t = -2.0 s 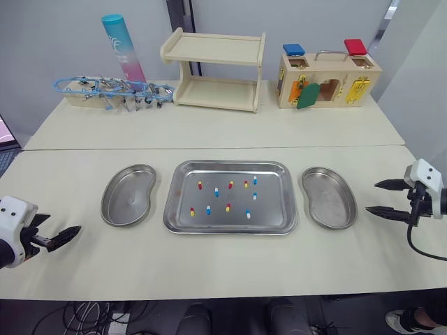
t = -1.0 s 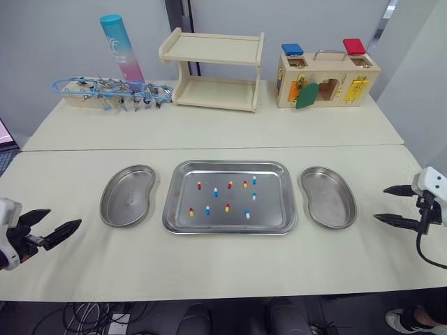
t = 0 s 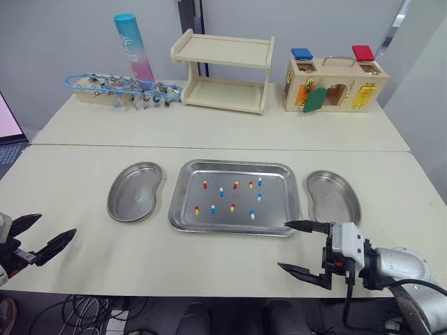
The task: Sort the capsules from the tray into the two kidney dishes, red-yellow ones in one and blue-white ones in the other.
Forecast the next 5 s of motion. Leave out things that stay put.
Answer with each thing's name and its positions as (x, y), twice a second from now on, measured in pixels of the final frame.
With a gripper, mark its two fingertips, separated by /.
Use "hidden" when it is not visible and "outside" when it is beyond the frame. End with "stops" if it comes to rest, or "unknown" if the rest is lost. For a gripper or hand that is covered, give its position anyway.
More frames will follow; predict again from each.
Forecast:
red-yellow capsule: (197, 211) (197, 211) (197, 211) (197, 211) (198, 216) (199, 222) (199, 223) (200, 223) (200, 222) (200, 222) (179, 211)
left gripper: (42, 215)/(77, 229) (142, 190)/(154, 222) (168, 195)/(174, 220) (194, 200)/(195, 217) (201, 205)/(200, 216) (203, 210)/(202, 216) (202, 212)/(199, 220) (199, 213)/(196, 224) (201, 215)/(197, 224) (203, 218)/(201, 223) (183, 209)/(182, 213)
right gripper: (284, 224)/(277, 263) (267, 236)/(261, 276) (263, 234)/(255, 274) (260, 232)/(250, 272) (258, 228)/(247, 267) (257, 224)/(245, 262) (255, 223)/(244, 262) (254, 223)/(243, 262) (253, 224)/(242, 263) stops

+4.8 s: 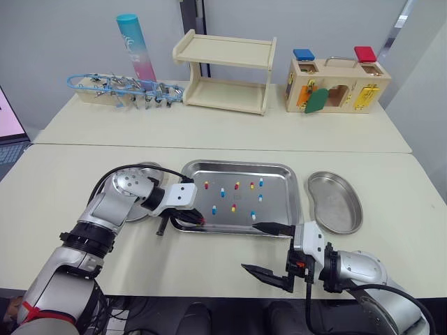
red-yellow capsule: (200, 221) (148, 195) (131, 192) (134, 207) (136, 214) (140, 214) (137, 215) (135, 216) (136, 216) stops
left gripper: (204, 219)/(203, 223) (152, 194)/(151, 198) (129, 184)/(133, 191) (117, 172)/(130, 187) (78, 192)/(102, 205) (26, 237)/(60, 243) (25, 242)/(60, 249) (31, 240)/(66, 250) (80, 220)/(108, 233) (141, 196)/(160, 212) (191, 177)/(202, 194)
right gripper: (251, 225)/(241, 265) (248, 216)/(240, 256) (246, 212)/(239, 252) (248, 213)/(240, 253) (295, 217)/(287, 253) (372, 221)/(362, 250) (405, 228)/(396, 258) (328, 226)/(325, 264) (294, 218)/(288, 255) (277, 210)/(265, 243) (263, 203)/(245, 233)

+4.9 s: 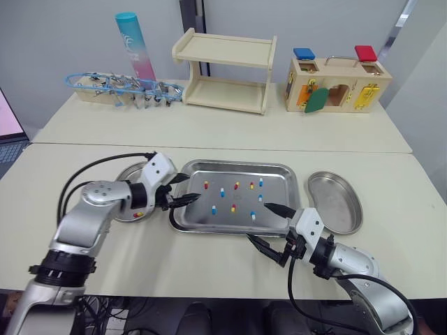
red-yellow capsule: (206, 185) hidden hidden hidden hidden hidden (137, 201) (143, 206) stops
left gripper: (190, 177)/(202, 195) (197, 179)/(205, 192) (204, 181)/(208, 188) (201, 176)/(202, 180) (173, 169)/(174, 172) (119, 183)/(125, 187) (107, 172)/(126, 181) (71, 180)/(97, 189) (39, 223)/(74, 234) (87, 228)/(113, 248) (134, 232)/(152, 262)
right gripper: (263, 204)/(246, 234) (261, 202)/(243, 231) (260, 200)/(241, 228) (257, 201)/(239, 229) (252, 205)/(235, 237) (238, 203)/(225, 240) (239, 204)/(226, 240) (258, 203)/(246, 238) (321, 202)/(312, 235) (344, 197)/(335, 230) (366, 192)/(359, 224)

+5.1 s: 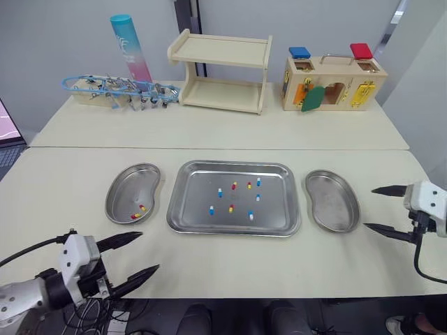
blue-white capsule: (212, 210) (212, 210) (212, 210) (210, 210) hidden (209, 209) hidden hidden hidden (344, 215) (344, 215)
left gripper: (143, 233)/(160, 265) (149, 229)/(165, 261) (154, 225)/(170, 257) (157, 223)/(172, 255) (160, 222)/(175, 253) (161, 219)/(176, 250) (179, 214)/(191, 249) (201, 216)/(209, 258) (214, 219)/(219, 265) (196, 208)/(206, 247) (114, 215)/(138, 235)
right gripper: (371, 191)/(363, 223) (292, 196)/(287, 220) (213, 200)/(211, 216) (212, 204)/(208, 218) (207, 203)/(203, 217) (204, 205)/(203, 214) (228, 194)/(227, 202) (293, 197)/(289, 204) (343, 193)/(331, 208) (344, 188)/(326, 213) (366, 204)/(349, 231)

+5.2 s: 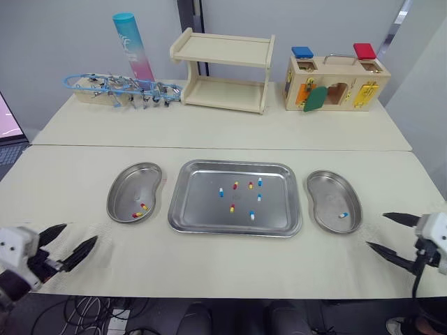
left gripper: (67, 224)/(98, 236) (42, 248)/(75, 258) (63, 233)/(94, 247) (85, 228)/(113, 245) (95, 226)/(123, 244) (107, 231)/(131, 251) (130, 235)/(149, 261) (159, 223)/(176, 253) (169, 214)/(187, 243) (173, 211)/(192, 239) (173, 210)/(193, 238)
right gripper: (383, 214)/(366, 241) (402, 229)/(388, 257) (399, 229)/(386, 257) (382, 218)/(373, 249) (314, 217)/(304, 252) (284, 215)/(274, 251) (286, 212)/(276, 248) (272, 189)/(262, 223) (233, 181)/(224, 204) (217, 186)/(215, 201) (214, 189)/(213, 195)

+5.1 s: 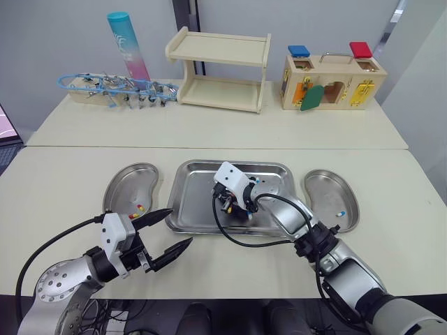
blue-white capsule: (214, 191) (221, 181) (315, 193) (326, 207) (338, 220) (343, 226) (343, 226) (344, 227) hidden (343, 226) (342, 225)
left gripper: (173, 209)/(193, 238) (177, 211)/(194, 241) (212, 225)/(221, 268) (197, 213)/(209, 252) (183, 202)/(198, 236) (169, 199)/(186, 231) (155, 202)/(173, 232) (142, 205)/(160, 234) (199, 192)/(208, 219) (229, 195)/(230, 214) (234, 198)/(233, 216)
right gripper: (214, 189)/(213, 194) (221, 179)/(220, 184) (314, 191)/(312, 195) (324, 187)/(318, 202) (334, 183)/(323, 209) (332, 189)/(320, 220) (323, 202)/(311, 235) (313, 215)/(302, 249) (302, 221)/(290, 255) (297, 228)/(283, 262) (296, 232)/(281, 265)

